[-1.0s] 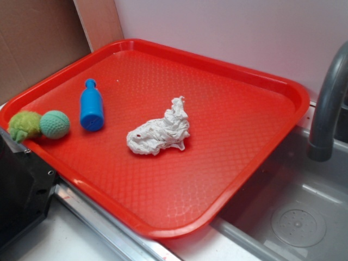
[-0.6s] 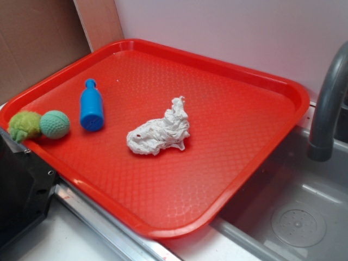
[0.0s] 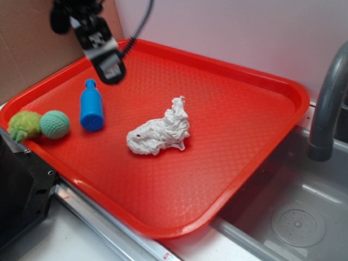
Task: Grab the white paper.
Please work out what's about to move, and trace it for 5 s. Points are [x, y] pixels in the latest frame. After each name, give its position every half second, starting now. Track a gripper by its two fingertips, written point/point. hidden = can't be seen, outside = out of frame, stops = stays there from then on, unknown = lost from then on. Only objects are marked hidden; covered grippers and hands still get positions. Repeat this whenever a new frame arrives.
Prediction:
robot's right gripper: [104, 52]/[116, 76] [119, 62]/[130, 90] [160, 102]/[164, 136] [173, 130]/[174, 162] [154, 118]/[160, 151] [146, 125]/[150, 142] [135, 90]/[139, 112] [154, 81]/[153, 115] [173, 113]/[170, 145] [173, 113]/[170, 145] [184, 130]/[181, 160]

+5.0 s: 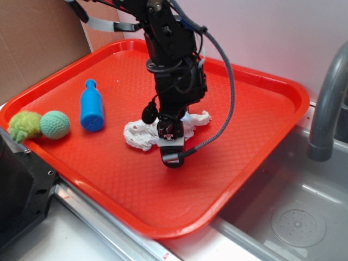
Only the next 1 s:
crumpled white paper: [164, 129] [165, 126] [142, 117]
robot's right gripper: [184, 130]/[181, 160] [185, 132]/[184, 148] [159, 119]/[159, 127]

